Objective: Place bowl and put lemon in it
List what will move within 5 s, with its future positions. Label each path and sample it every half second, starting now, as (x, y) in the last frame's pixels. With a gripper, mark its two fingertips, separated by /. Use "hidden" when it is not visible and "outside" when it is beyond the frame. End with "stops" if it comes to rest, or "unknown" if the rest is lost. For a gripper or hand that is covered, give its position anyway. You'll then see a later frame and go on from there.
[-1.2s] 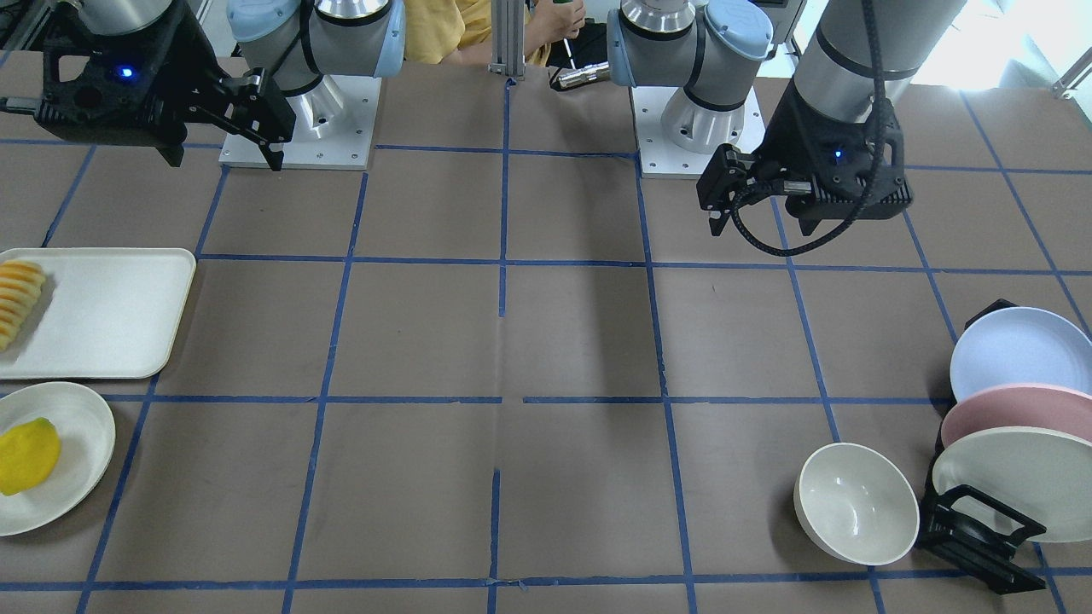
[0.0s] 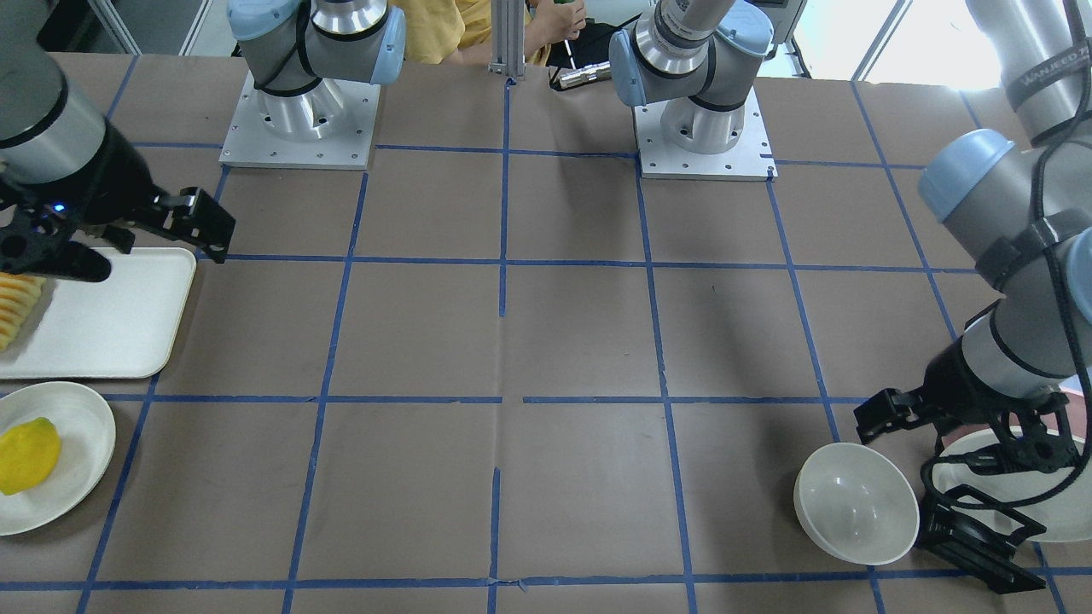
white bowl: (857, 503) (857, 503) (856, 503) (848, 500) (841, 498) (784, 483) (632, 445) (564, 421) (502, 399) stops
yellow lemon: (26, 455) (26, 455) (26, 455) (26, 455) (26, 455) (22, 448) (12, 425) (22, 387) (38, 349) (143, 337) (247, 326)
robot's left gripper: (932, 428)/(862, 435) (934, 476)/(867, 480) (919, 493)/(854, 488) (904, 493)/(866, 491) (894, 497)/(894, 497) (847, 495)/(847, 495) (685, 447)/(685, 447) (576, 407)/(576, 407) (556, 393)/(556, 393) (573, 389)/(555, 390) (680, 326)/(606, 325)
robot's right gripper: (219, 255)/(131, 245) (92, 329)/(10, 319) (20, 414)/outside (25, 458)/outside (42, 464)/outside (46, 457)/(1, 446) (34, 436)/outside (28, 391)/outside (68, 353)/(13, 348) (135, 331)/(75, 330) (272, 316)/(214, 318)

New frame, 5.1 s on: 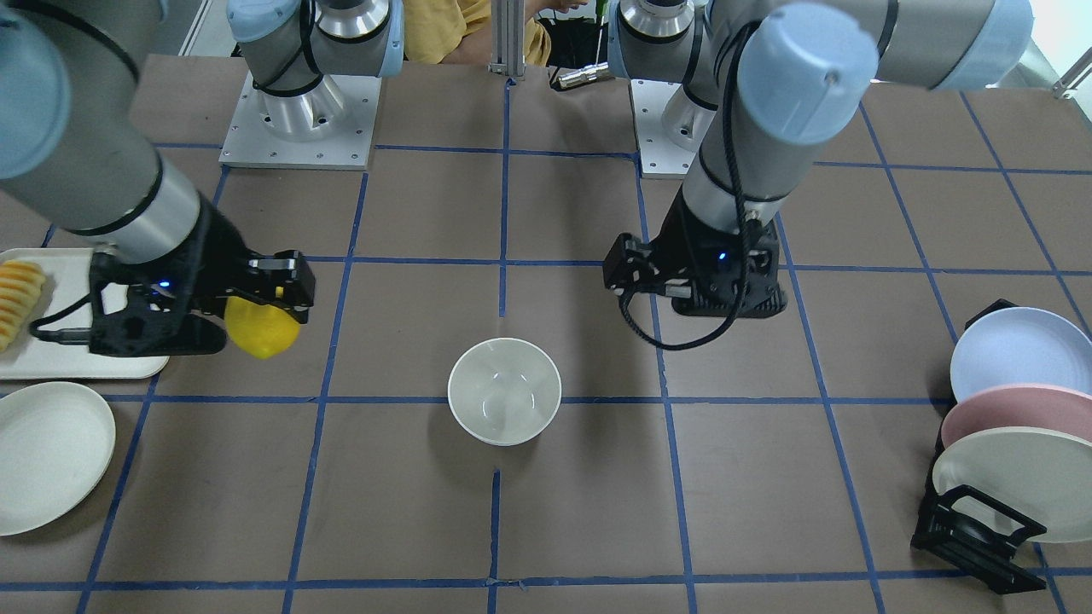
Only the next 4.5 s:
yellow lemon: (261, 324) (414, 337) (476, 377) (492, 390) (499, 395) stops
robot's left gripper: (696, 310)/(620, 308) (762, 233)/(676, 224) (771, 219)/(686, 210) (784, 214)/(700, 208) (795, 216)/(712, 211) stops
robot's right gripper: (296, 316)/(237, 318) (448, 326)/(394, 330) (503, 371)/(454, 375) (528, 384)/(483, 386) (530, 390)/(486, 392) (526, 393)/(483, 394) (523, 389)/(479, 390) (529, 384)/(463, 386) (437, 347)/(363, 343) (321, 280)/(243, 268)

